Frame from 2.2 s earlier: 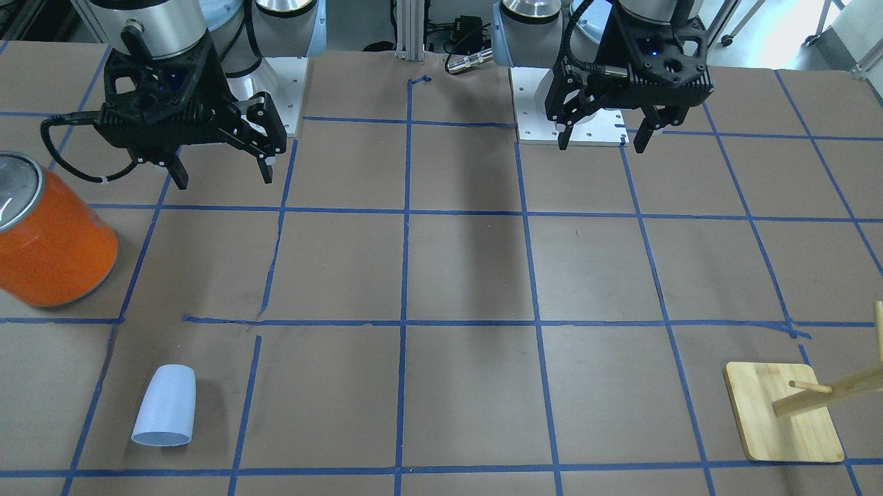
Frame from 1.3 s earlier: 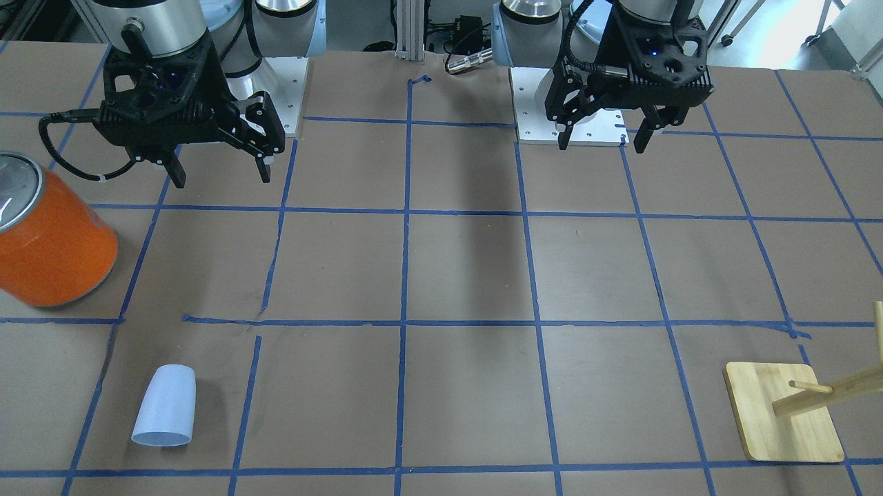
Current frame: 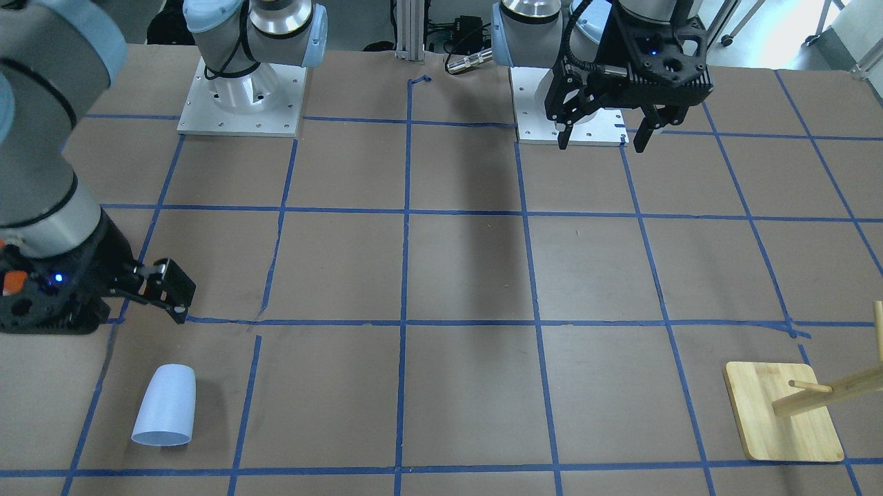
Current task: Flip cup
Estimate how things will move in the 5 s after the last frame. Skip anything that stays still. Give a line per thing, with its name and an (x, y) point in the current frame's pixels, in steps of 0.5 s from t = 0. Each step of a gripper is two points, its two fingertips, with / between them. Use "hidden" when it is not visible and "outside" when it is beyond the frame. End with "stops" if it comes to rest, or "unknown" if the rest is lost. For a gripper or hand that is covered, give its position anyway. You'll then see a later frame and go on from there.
light blue cup: (166, 405) (166, 405) (166, 405) (187, 402) (287, 385) (387, 369) (404, 362) (421, 355) (430, 351) stops
robot's right gripper: (181, 312)/(108, 311) (186, 401)/(120, 408) (196, 416)/(138, 424) (206, 417)/(157, 426) (301, 395)/(256, 423) (406, 356)/(385, 397) (434, 337)/(437, 376) (439, 338)/(445, 376) (438, 330)/(445, 374) (441, 308)/(445, 354) (426, 260)/(412, 306)

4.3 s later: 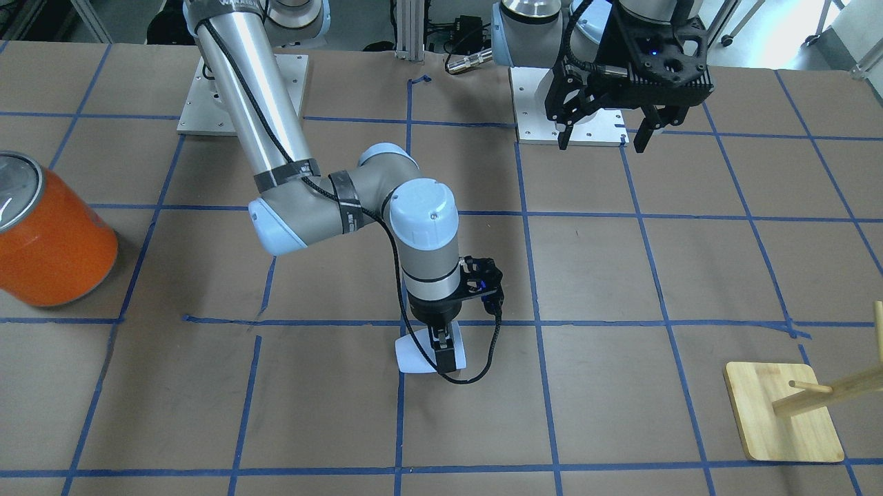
robot's left gripper: (634, 152)/(564, 150) (634, 150)/(565, 147) (638, 137)/(567, 133) (635, 153)/(569, 148) (607, 229)/(555, 221) (552, 300)/(513, 294) (510, 335)/(480, 330) (472, 343)/(445, 339) (457, 342)/(432, 341) (448, 344)/(424, 344) (433, 348)/(427, 349)
robot's right gripper: (439, 321)/(447, 366) (437, 282)/(432, 329) (381, 217)/(348, 262) (281, 149)/(214, 181) (242, 118)/(164, 133) (232, 120)/(154, 126) (223, 154)/(144, 156) (223, 174)/(144, 175) (223, 173)/(144, 175) (226, 173)/(147, 175) (229, 169)/(151, 171)

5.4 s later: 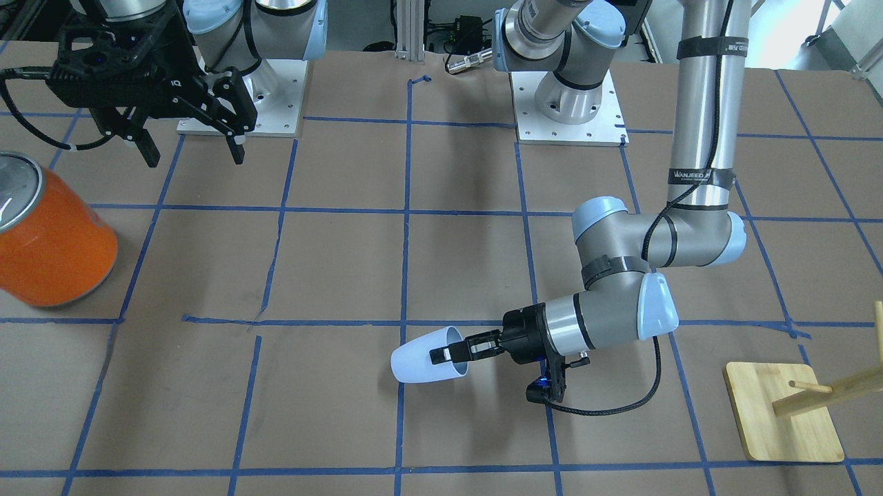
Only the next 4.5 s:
light blue cup: (428, 355) (477, 369) (527, 383) (576, 397) (607, 400) (637, 402) stops
robot's left gripper: (432, 357)/(430, 358) (446, 370)/(444, 370) (500, 383)/(497, 383) (583, 390)/(580, 390) (620, 397)/(617, 396) (620, 395)/(617, 394) (630, 398)/(604, 393) (655, 373)/(602, 362) (652, 263)/(591, 253) (640, 181)/(576, 171)

